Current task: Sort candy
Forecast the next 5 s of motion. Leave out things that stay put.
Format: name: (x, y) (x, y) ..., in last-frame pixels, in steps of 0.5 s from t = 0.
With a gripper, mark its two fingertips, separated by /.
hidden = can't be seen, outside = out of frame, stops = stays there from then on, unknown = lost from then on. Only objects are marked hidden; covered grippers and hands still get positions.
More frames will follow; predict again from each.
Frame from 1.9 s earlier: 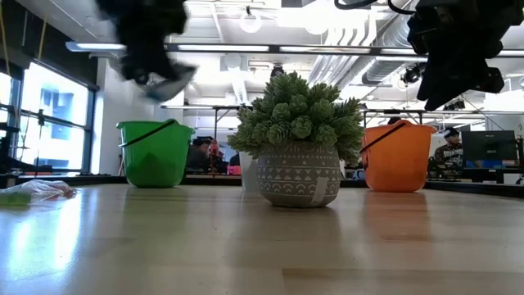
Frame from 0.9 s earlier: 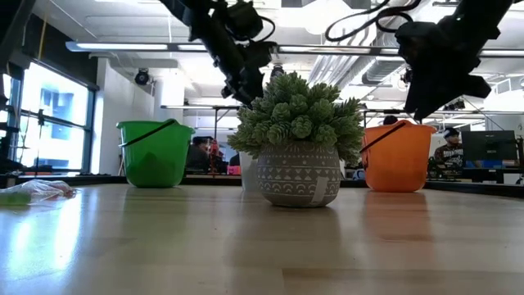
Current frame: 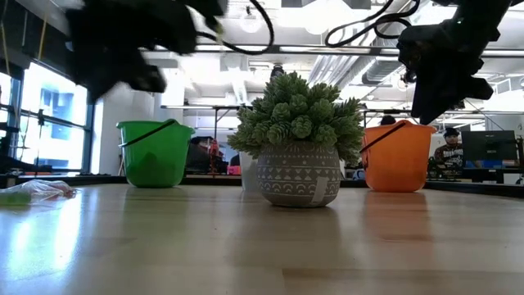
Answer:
green wrapped candy: (16, 196) (16, 196) (16, 196) (16, 196) (16, 196) (16, 196) (16, 196) (16, 196) (16, 196) (15, 194) (26, 184)
robot's left gripper: (88, 100)/(77, 89) outside outside (35, 36)/(25, 26) (130, 48)/(128, 47) (126, 55)/(125, 52) (70, 117)/(66, 112) (51, 127)/(44, 118) (31, 159)/(12, 149) (2, 199)/outside (8, 206)/outside
robot's right gripper: (413, 118)/(421, 124) (420, 114)/(428, 121) (427, 111)/(434, 119) (417, 108)/(425, 116) (394, 101)/(403, 106) (389, 114)/(399, 119) (372, 140)/(381, 145) (382, 148)/(390, 154) (387, 148)/(393, 154) (404, 145)/(408, 153) (422, 143)/(425, 151)

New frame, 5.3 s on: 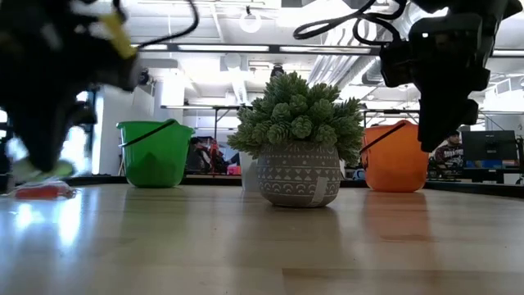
green wrapped candy: (42, 169) (204, 61) hidden hidden hidden hidden hidden hidden hidden (397, 54) (394, 89)
robot's left gripper: (52, 169)/(51, 169) (210, 62)/(210, 62) outside outside outside outside outside outside outside (254, 18)/(262, 13) (232, 18)/(240, 17)
robot's right gripper: (422, 143)/(425, 151) (336, 36)/(339, 50) outside outside outside outside outside outside outside (391, 46)/(391, 46) (395, 80)/(395, 80)

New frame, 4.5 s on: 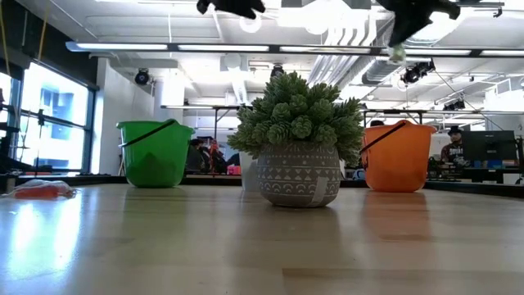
green wrapped candy: (397, 54) (394, 89) hidden hidden hidden hidden hidden hidden hidden hidden hidden
red wrapped candy: (38, 191) (38, 191) (38, 191) (38, 191) (38, 191) (38, 191) (38, 191) (42, 190) (61, 176) (143, 108) (214, 41)
robot's left gripper: (254, 18)/(262, 13) (232, 18)/(240, 17) (224, 12)/(233, 10) (227, 26)/(235, 24) (135, 80)/(141, 76) (38, 145)/(31, 142) (25, 174)/(19, 173) (16, 198)/(13, 198) (18, 196)/(18, 196) (139, 105)/(139, 105) (214, 38)/(214, 38)
robot's right gripper: (391, 46)/(391, 46) (395, 80)/(395, 80) (386, 110)/(388, 112) (379, 108)/(389, 115) (352, 87)/(359, 97) (341, 77)/(349, 89) (340, 73)/(348, 85) (337, 68)/(345, 82) (333, 65)/(341, 79) (319, 38)/(325, 54) (274, 4)/(277, 22)

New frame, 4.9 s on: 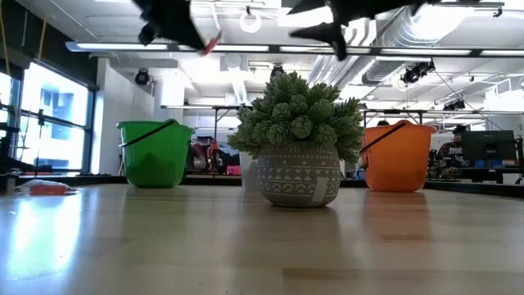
red wrapped candy: (210, 43) (230, 30) (243, 21) (254, 16) (262, 19) (269, 22) (349, 64) (391, 107) hidden hidden hidden
robot's left gripper: (206, 49)/(206, 49) (227, 31)/(227, 31) (240, 29)/(240, 29) (252, 23)/(252, 23) (267, 14)/(267, 14) (260, 25)/(260, 24) (239, 31)/(242, 29) (236, 38)/(239, 36) (192, 67)/(194, 65) (68, 121)/(66, 120) (31, 152)/(29, 152)
robot's right gripper: (284, 15)/(288, 33) outside/(258, 13) outside/(257, 18) outside/(257, 18) (255, 3)/(257, 16) (257, 14)/(257, 15) (324, 62)/(324, 62) (382, 103)/(387, 105) (365, 95)/(378, 105) (361, 89)/(372, 101) (359, 87)/(371, 99)

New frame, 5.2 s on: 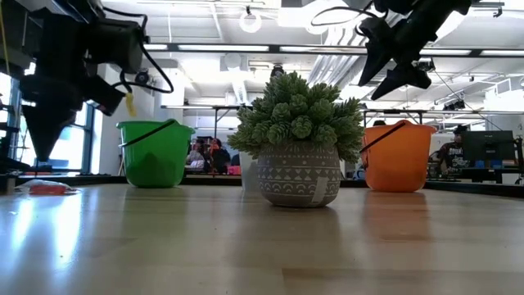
red wrapped candy: (47, 188) (44, 188) (46, 186) (54, 187) (66, 189) (68, 188) (71, 187) (78, 189) (87, 189) (90, 187) (136, 142)
robot's left gripper: (43, 159)/(43, 159) (30, 187)/(31, 188) (27, 197)/(29, 197) (48, 188)/(48, 188) (68, 168)/(70, 167) (47, 177)/(49, 177) (38, 194)/(43, 195) (49, 188)/(56, 187) (79, 183)/(86, 181) (77, 195)/(84, 195) (77, 195)/(78, 195)

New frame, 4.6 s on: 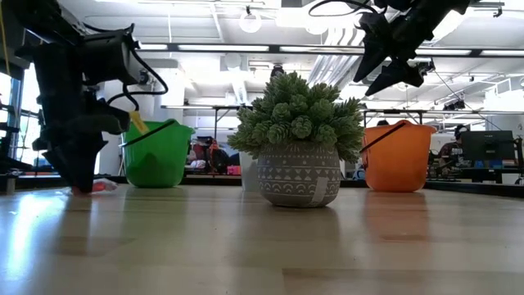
red wrapped candy: (91, 187) (148, 131) (205, 75) (253, 32) (263, 38) (272, 44) (274, 48) (318, 67) (391, 98) hidden hidden
robot's left gripper: (72, 200)/(78, 200) (88, 189)/(89, 189) (231, 59)/(231, 59) (257, 46)/(257, 46) (271, 47)/(271, 47) (271, 45)/(271, 45) (270, 48)/(272, 45) (262, 61)/(266, 57) (252, 74)/(256, 71) (252, 75)/(256, 71) (183, 102)/(185, 97)
robot's right gripper: (354, 82)/(365, 94) (355, 84)/(366, 95) (296, 55)/(304, 72) (265, 23)/(269, 43) (265, 26)/(270, 46) (267, 35)/(268, 39) (268, 38)/(268, 38) (291, 56)/(291, 56) (383, 95)/(383, 95) (396, 102)/(407, 104) (365, 81)/(375, 91)

